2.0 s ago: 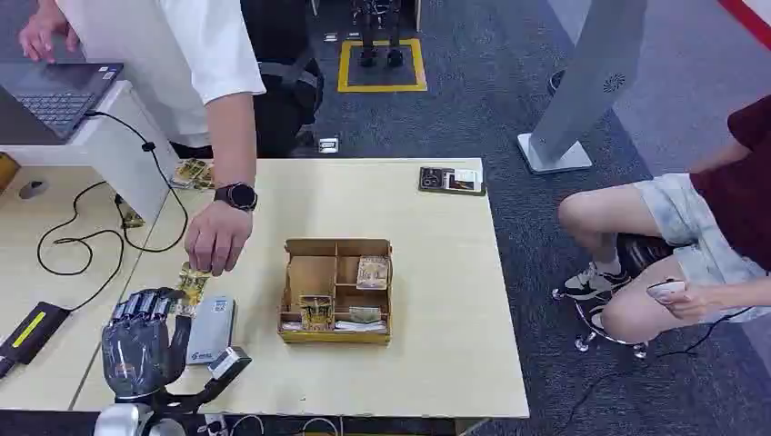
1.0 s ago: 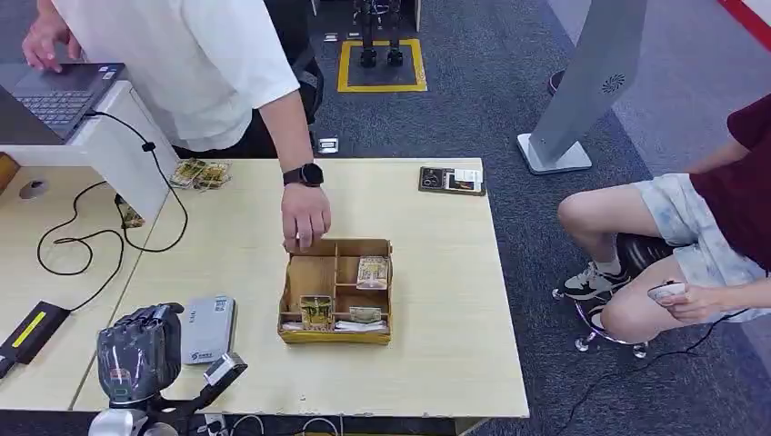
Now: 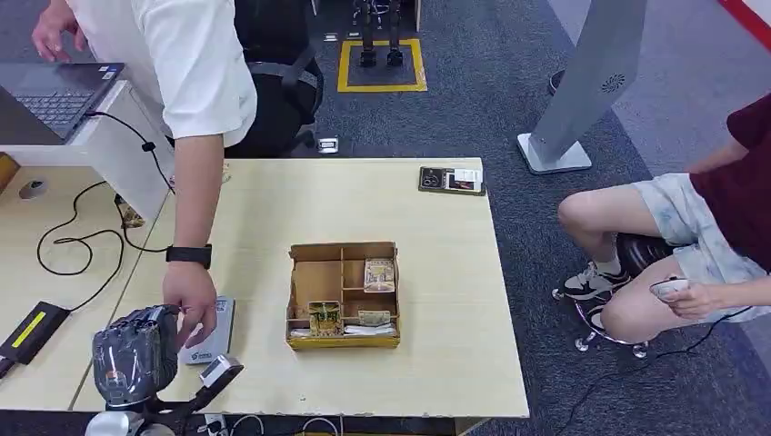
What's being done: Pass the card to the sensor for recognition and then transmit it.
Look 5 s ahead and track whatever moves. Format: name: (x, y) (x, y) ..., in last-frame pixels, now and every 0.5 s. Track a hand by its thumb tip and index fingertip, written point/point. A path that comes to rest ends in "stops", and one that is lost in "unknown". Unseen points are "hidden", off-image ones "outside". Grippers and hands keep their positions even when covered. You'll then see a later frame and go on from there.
yellow trading card: hidden hidden (179, 305) (184, 301) (178, 305) (177, 306) hidden hidden (178, 305) (196, 308) (207, 313)
five-fingered robot hand: (171, 316)/(177, 310) (171, 316)/(176, 310) (182, 321)/(158, 279) (185, 325)/(153, 272) (177, 328)/(167, 291) (170, 313)/(173, 305) (170, 313)/(173, 305) (173, 313)/(177, 306) (169, 312)/(169, 303) (188, 314)/(190, 306) (199, 320)/(202, 312)
standing person's right hand with wristwatch: (179, 330)/(181, 346) (171, 314)/(183, 337) (184, 297)/(196, 306) (194, 291)/(201, 299) (192, 295)/(195, 303) (190, 300)/(193, 307) (224, 224)/(228, 230) (251, 179)/(265, 190) stops
standing person's left hand: (81, 48)/(66, 59) (82, 49)/(67, 61) (76, 44)/(63, 52) (75, 45)/(60, 52) (73, 47)/(57, 55) (73, 48)/(58, 57) (65, 29)/(58, 41) outside outside outside outside
seated person's hand: (671, 278)/(661, 297) (670, 278)/(660, 296) (670, 278)/(660, 296) (671, 277)/(660, 296) (671, 278)/(660, 296) (671, 277)/(660, 296) (669, 281)/(659, 300) (655, 284)/(643, 301) (653, 293)/(643, 310) (652, 290)/(642, 310) (649, 300)/(640, 316)

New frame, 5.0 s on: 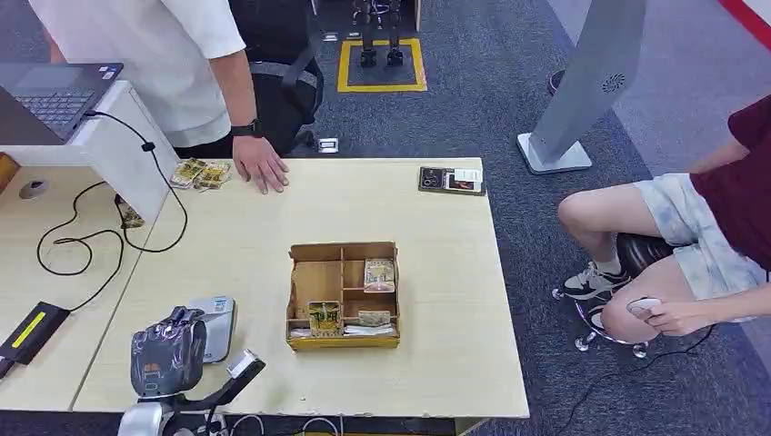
yellow trading card: (207, 313) (212, 315) (218, 317) (215, 311) (181, 275) (163, 257) (164, 248) (195, 229) (202, 200) (208, 178) (211, 181)
five-fingered robot hand: (199, 320)/(202, 312) (208, 322)/(208, 313) (218, 324)/(214, 315) (216, 319)/(211, 309) (171, 286)/(171, 276) (152, 269)/(154, 258) (152, 261)/(154, 251) (199, 254)/(170, 214) (220, 279)/(177, 236) (243, 305)/(191, 261) (272, 332)/(241, 289)
standing person's right hand with wristwatch: (246, 178)/(264, 191) (239, 184)/(255, 201) (232, 190)/(246, 210) (220, 197)/(230, 221) (189, 207)/(190, 237) (170, 218)/(159, 245) (167, 224)/(166, 238) (193, 207)/(199, 212) (179, 193)/(187, 199) (173, 181)/(183, 189) (196, 178)/(203, 191)
seated person's hand: (649, 300)/(640, 316) (658, 290)/(648, 306) (667, 279)/(656, 296) (676, 265)/(664, 282) (691, 236)/(673, 250) (682, 213)/(666, 223) (673, 204)/(660, 213) (689, 210)/(675, 220) (718, 207)/(703, 221) (741, 204)/(725, 221) (732, 199)/(718, 216)

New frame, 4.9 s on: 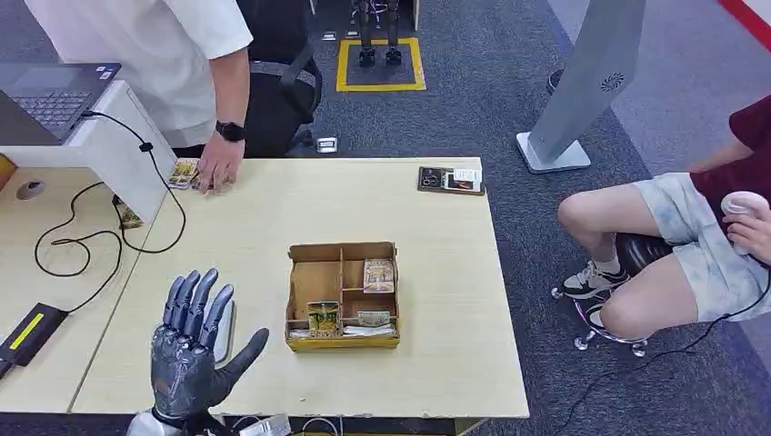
yellow trading card: (324, 318) (324, 318) (324, 318) (324, 318) (324, 318) (324, 318) (321, 321) (316, 325) (308, 329) hidden hidden
five-fingered robot hand: (265, 330)/(229, 287) (301, 342)/(288, 297) (329, 349)/(335, 301) (329, 333)/(333, 281) (328, 326)/(336, 273) (327, 325)/(338, 281) (323, 324)/(331, 310) (318, 323)/(323, 310) (311, 321)/(320, 299) (312, 319)/(322, 266) (319, 317)/(322, 265)
standing person's right hand with wristwatch: (196, 178)/(204, 191) (196, 177)/(202, 191) (196, 175)/(202, 189) (199, 173)/(209, 185) (200, 175)/(210, 188) (201, 180)/(210, 194) (204, 187)/(222, 195) stops
seated person's hand: (740, 201)/(724, 218) (702, 192)/(693, 207) (670, 186)/(666, 199) (656, 192)/(654, 201) (651, 195)/(649, 203) (651, 197)/(649, 205) (651, 199)/(650, 206) (653, 199)/(652, 209) (656, 198)/(657, 209) (665, 195)/(665, 208) (689, 189)/(684, 204)

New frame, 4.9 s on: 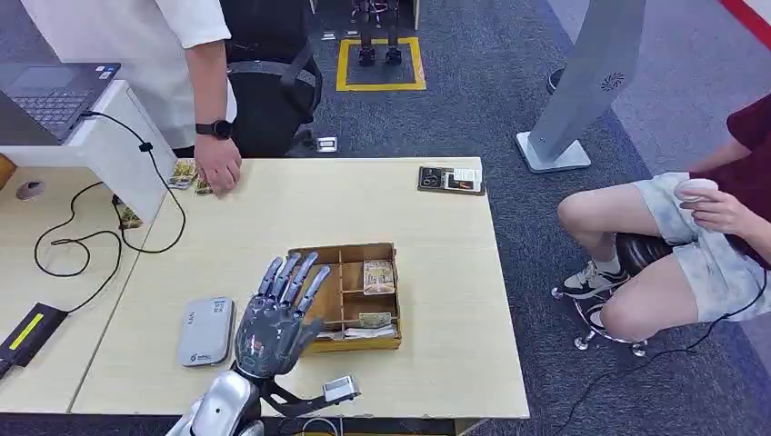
five-fingered robot hand: (320, 320)/(326, 269) (311, 303)/(305, 249) (309, 320)/(314, 267) (307, 336)/(324, 284) (305, 353)/(334, 301) (307, 354)/(332, 304) (322, 351)/(345, 300) (353, 343)/(376, 287) (364, 346)/(388, 289) stops
standing person's right hand with wristwatch: (202, 178)/(218, 194) (204, 178)/(219, 195) (208, 179)/(222, 195) (213, 180)/(226, 195) stops
seated person's hand: (687, 190)/(681, 205) (696, 185)/(695, 202) (704, 185)/(704, 200) (712, 184)/(714, 198) (719, 183)/(723, 196) (698, 171)/(698, 184) (677, 165)/(673, 177) (658, 167)/(652, 177) stops

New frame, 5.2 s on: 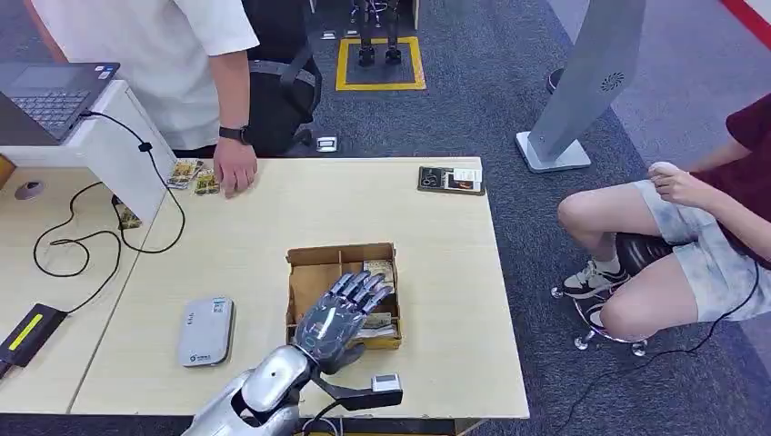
yellow trading card: (375, 322) (375, 325) (376, 328) (376, 333) (388, 363) (407, 400) stops
pale pink trading card: (378, 277) (378, 279) (377, 281) (377, 282) (377, 282) (377, 282) (377, 282) (377, 282) (380, 296) (376, 319) (352, 324)
five-fingered robot hand: (363, 347)/(390, 289) (363, 340)/(383, 299) (363, 333)/(376, 308) (360, 318)/(370, 303) (349, 278)/(357, 271) (335, 241)/(345, 240) (337, 247)/(339, 224) (342, 267)/(333, 208) (333, 294)/(328, 235) (320, 315)/(321, 261) (314, 316)/(313, 262)
standing person's right hand with wristwatch: (218, 181)/(229, 195) (218, 181)/(229, 196) (218, 181)/(229, 196) (225, 184)/(236, 198) (246, 189)/(254, 200) (260, 191)/(267, 202) (274, 191)/(281, 201) (324, 212)/(331, 224) (373, 271)/(376, 284) (376, 313)/(375, 324) (352, 323)/(354, 336)
seated person's hand: (655, 170)/(651, 179) (662, 163)/(657, 173) (668, 156)/(664, 166) (676, 143)/(672, 154) (668, 137)/(663, 147) (656, 140)/(651, 150) (667, 146)/(663, 158) (684, 162)/(679, 176) (688, 177)/(684, 192) stops

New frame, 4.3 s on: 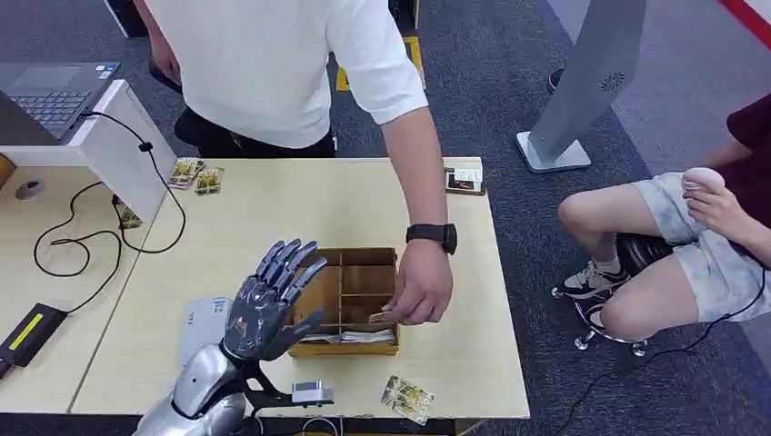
pale pink trading card: (385, 317) (361, 322) (337, 327) (318, 331) stops
five-fingered robot hand: (322, 314)/(324, 260) (316, 315)/(316, 261) (311, 316)/(309, 263) (306, 317)/(301, 264) (302, 317)/(296, 264) (298, 318)/(291, 265) (286, 321)/(292, 273) (278, 324)/(292, 277) (273, 332)/(289, 285) (267, 344)/(285, 296) (265, 352)/(287, 303)
standing person's right hand with wristwatch: (385, 310)/(383, 319) (361, 319)/(362, 331) (337, 329)/(342, 343) (315, 321)/(323, 337) (301, 241)/(313, 257) (286, 161)/(303, 176) (275, 152)/(292, 168) (267, 153)/(291, 169) stops
seated person's hand: (689, 178)/(684, 194) (690, 180)/(685, 195) (691, 181)/(685, 196) (692, 183)/(686, 199) (696, 189)/(690, 205) (699, 195)/(693, 212) (695, 200)/(692, 216) (695, 202)/(694, 218) (701, 205)/(701, 221) (709, 210)/(710, 227) (704, 206)/(708, 222)

